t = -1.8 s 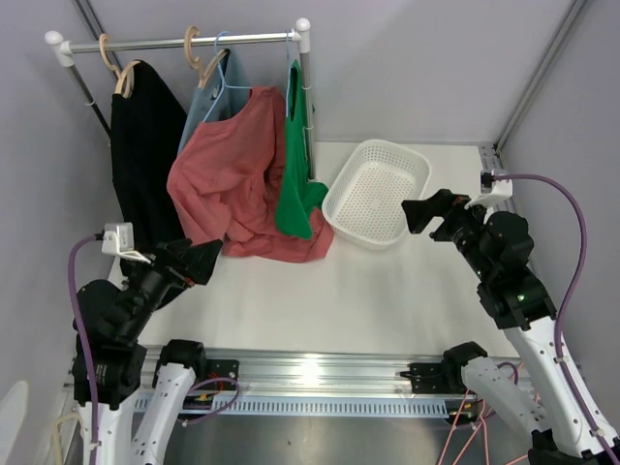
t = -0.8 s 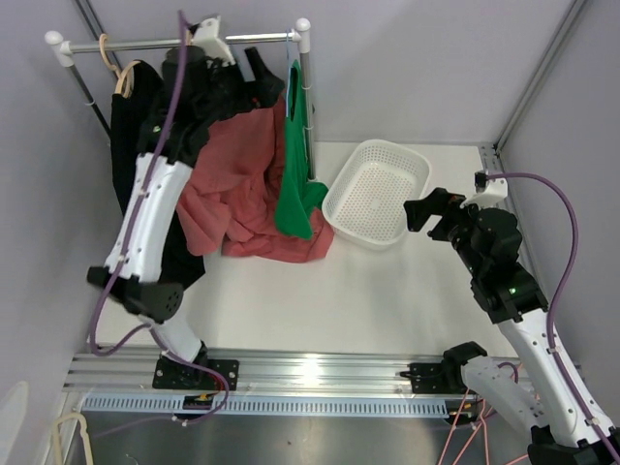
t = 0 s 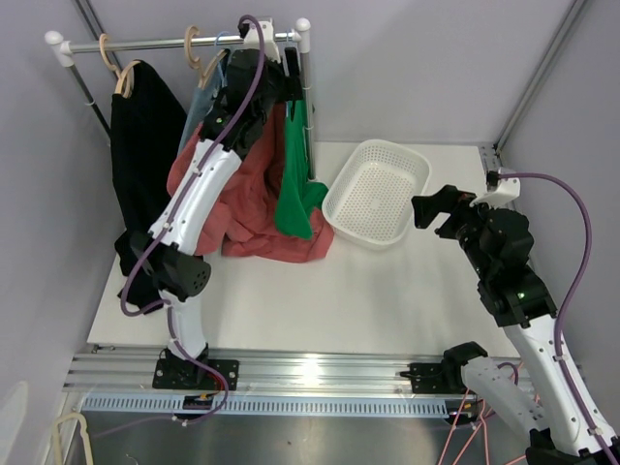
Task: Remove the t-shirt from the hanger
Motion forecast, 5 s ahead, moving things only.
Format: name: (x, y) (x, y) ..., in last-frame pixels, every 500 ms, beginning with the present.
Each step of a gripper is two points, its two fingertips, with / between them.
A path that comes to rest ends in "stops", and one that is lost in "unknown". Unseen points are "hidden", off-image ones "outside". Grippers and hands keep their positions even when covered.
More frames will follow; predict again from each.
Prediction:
green t-shirt: (297, 172) (294, 159) (284, 150) (272, 186) (274, 190) (279, 235) (307, 233) (333, 147) (369, 136) (369, 174) (365, 186)
light blue wire hanger: (291, 92) (290, 93) (270, 78) (240, 134) (246, 139) (264, 159) (208, 247) (207, 301) (218, 295) (232, 267) (244, 212)
robot's left gripper: (268, 76)/(300, 75) (285, 69)/(285, 69) (259, 59)/(259, 59) (220, 115)/(220, 115) (232, 139)/(232, 139) (254, 122)/(254, 122) (230, 202)/(230, 202) (206, 288)/(206, 288) (215, 270)/(215, 270) (232, 241)/(232, 241) (236, 196)/(236, 196)
robot's right gripper: (415, 197)/(449, 203) (415, 197)/(450, 202) (393, 203)/(425, 200) (302, 269)/(317, 233) (263, 265)/(266, 260) (263, 323)/(263, 323) (319, 241)/(320, 241) (346, 75)/(346, 75) outside (368, 184)/(378, 186) (392, 122)/(428, 131)

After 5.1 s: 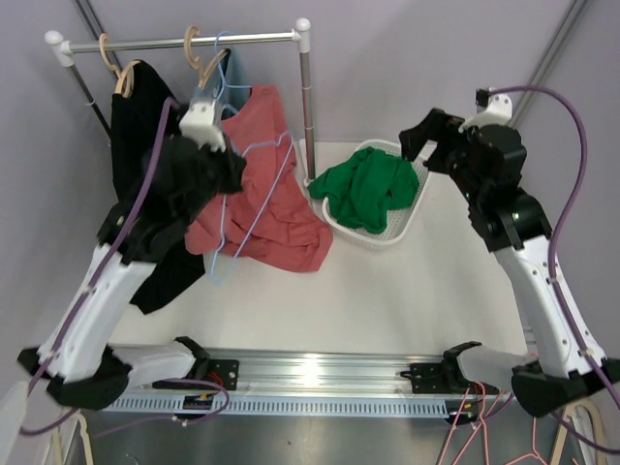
red t-shirt: (248, 186) (248, 186) (248, 186) (248, 186) (248, 186) (248, 186) (248, 186) (254, 184) (253, 179) (251, 222) (254, 237)
light blue wire hanger: (247, 194) (271, 136) (270, 109) (288, 102) (283, 105) (287, 104) (290, 101) (298, 96) (296, 100) (289, 102) (287, 100)
light blue wire hanger: (223, 102) (223, 102) (223, 102) (223, 102) (223, 102) (223, 102) (223, 100) (225, 98) (221, 92) (210, 142) (213, 165)
robot's left gripper: (244, 160)/(244, 160) (268, 90)/(268, 90) (261, 62)/(261, 62) (288, 69)/(288, 69) (274, 68)/(289, 70) (188, 58)/(229, 55) (207, 79)/(235, 75) (228, 79)/(228, 79) (224, 73)/(224, 73) (186, 113)/(186, 113) (208, 143)/(208, 143)
robot's right gripper: (402, 133)/(439, 141) (402, 160)/(438, 166) (405, 163)/(441, 168) (404, 165)/(440, 170) (402, 167)/(437, 171) (399, 172)/(433, 175) (397, 174)/(430, 176) (394, 177)/(428, 180) (384, 182)/(415, 179) (280, 279)/(291, 242) (214, 296)/(221, 278)

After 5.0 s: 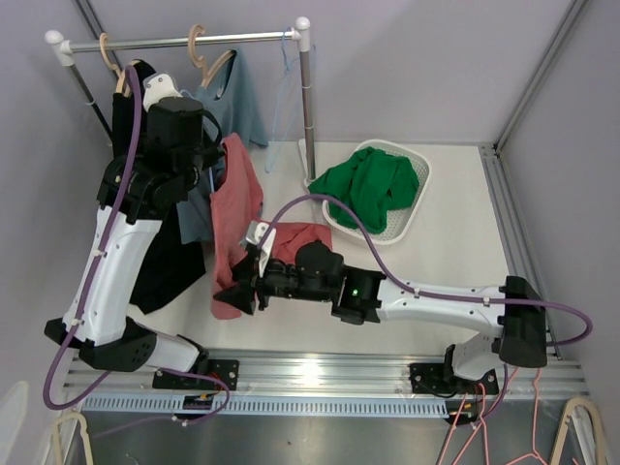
red t-shirt: (254, 237) (260, 250) (268, 278) (296, 248) (348, 170) (373, 154) (382, 173) (378, 187) stops
light blue wire hanger: (213, 165) (224, 158) (218, 193) (184, 268) (178, 291) (188, 260) (196, 212) (208, 142) (230, 105) (253, 99) (263, 104)
robot's left gripper: (208, 143)/(208, 143) (219, 126)/(219, 126) (237, 161)/(237, 161) (136, 259)/(136, 259) (189, 241)/(189, 241) (202, 216)/(202, 216) (202, 164)/(202, 164) (208, 96)/(208, 96) (230, 48)/(230, 48) (261, 63)/(261, 63) (266, 75)/(275, 76)
robot's right gripper: (214, 296)/(220, 278) (223, 328)/(224, 327) (270, 326)/(270, 325) (341, 224)/(342, 224) (370, 27)/(371, 27) outside (391, 140)/(391, 140) (377, 201)/(383, 202) (386, 146)/(420, 155) (402, 138)/(438, 147) (395, 145)/(431, 154)

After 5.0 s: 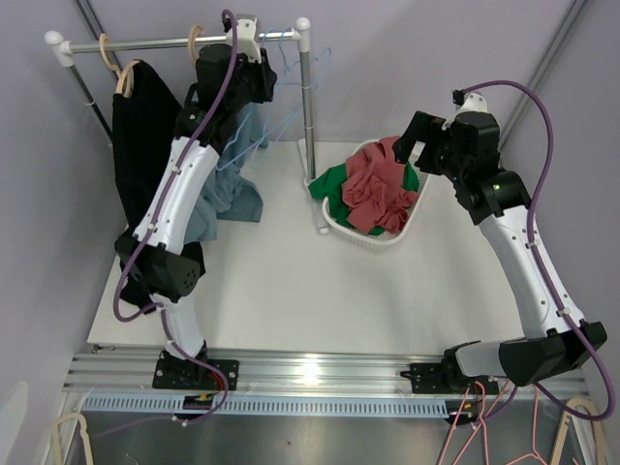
grey-blue t-shirt: (218, 153) (218, 153) (218, 153) (216, 153) (219, 153) (218, 163) (218, 206) (222, 223) (233, 255) (251, 268) (279, 247)
light blue wire hanger: (263, 105) (274, 97) (268, 102) (281, 101) stops
beige plastic hanger: (207, 95) (207, 95) (207, 95) (207, 95) (207, 91) (198, 96) (182, 146) (191, 161) (208, 162) (203, 199) (181, 264)
robot's left gripper: (267, 75)/(275, 76) (157, 58)/(197, 54) (177, 73)/(206, 69) (203, 65)/(215, 64) (220, 63)/(220, 63) (184, 70)/(184, 70) (165, 118)/(165, 118) (173, 134)/(173, 134) (204, 116)/(204, 116) (218, 143)/(218, 143) (133, 235)/(133, 235)
robot's right gripper: (396, 145)/(431, 153) (391, 146)/(426, 154) (389, 144)/(423, 151) (390, 142)/(424, 150) (392, 139)/(425, 147) (334, 175)/(361, 158) (243, 295)/(254, 251) (207, 274)/(210, 268) (217, 344)/(217, 343) (250, 348)/(250, 347) (317, 237)/(318, 237)

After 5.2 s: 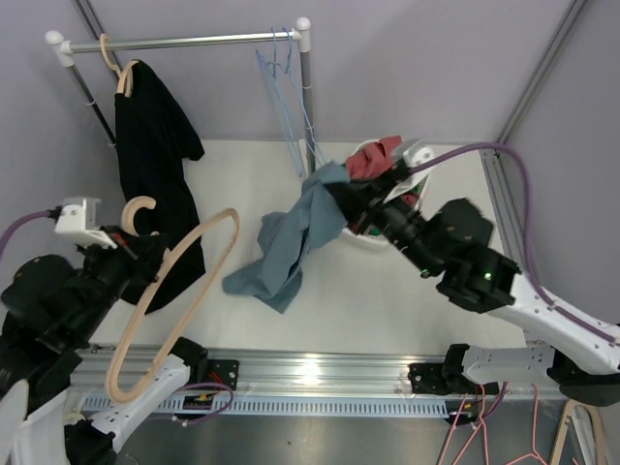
grey-blue t-shirt: (293, 237) (382, 195) (400, 140) (379, 138) (369, 171) stops
beige plastic hanger: (170, 294) (189, 268) (198, 247) (201, 213) (202, 165) (207, 128) (226, 107) (243, 99) stops
robot's left gripper: (166, 233)/(166, 233) (181, 212)/(181, 212) (198, 192)/(198, 192) (196, 167)/(196, 167) (191, 106)/(191, 106) (202, 84)/(202, 84) (220, 51)/(220, 51) (248, 60)/(248, 60) (236, 65)/(248, 65) (120, 71)/(169, 63) (104, 85)/(147, 72)
robot's right gripper: (327, 179)/(328, 178) outside outside (385, 111)/(385, 111) (368, 200)/(369, 200) (383, 147)/(418, 155) (399, 147)/(435, 157) (406, 154)/(441, 164) (408, 152)/(444, 162) (405, 143)/(441, 152) (393, 164)/(427, 171)

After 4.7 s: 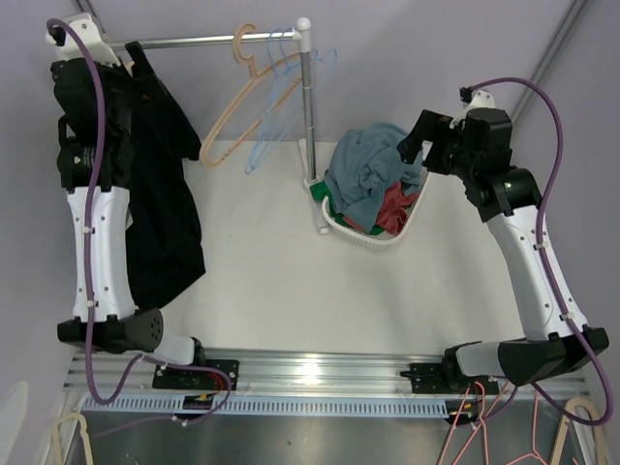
black t-shirt: (157, 190) (157, 190) (157, 190) (158, 190) (162, 191) (165, 190) (171, 194) (184, 222) (186, 226) (192, 243) (199, 245)
beige plastic hanger: (127, 99) (127, 99) (127, 99) (127, 98) (127, 94) (128, 89) (138, 98) (160, 147) (164, 155) (174, 155) (174, 168)
robot's left gripper: (105, 82)/(150, 70) (92, 84)/(135, 71) (105, 77)/(137, 66) (117, 78)/(124, 75) (122, 78)/(124, 77) (125, 70)/(127, 69) (143, 80)/(145, 79) (159, 131)/(161, 130) (163, 134)/(165, 133) (170, 133)/(172, 132) (176, 120)/(178, 119)
robot's right gripper: (400, 146)/(435, 154) (389, 175)/(422, 181) (384, 175)/(417, 180) (386, 170)/(419, 175) (387, 169)/(419, 175) (387, 170)/(419, 175) (360, 188)/(389, 183) (262, 275)/(271, 238) (191, 284)/(203, 246) (199, 298)/(199, 298) (228, 326)/(228, 326)

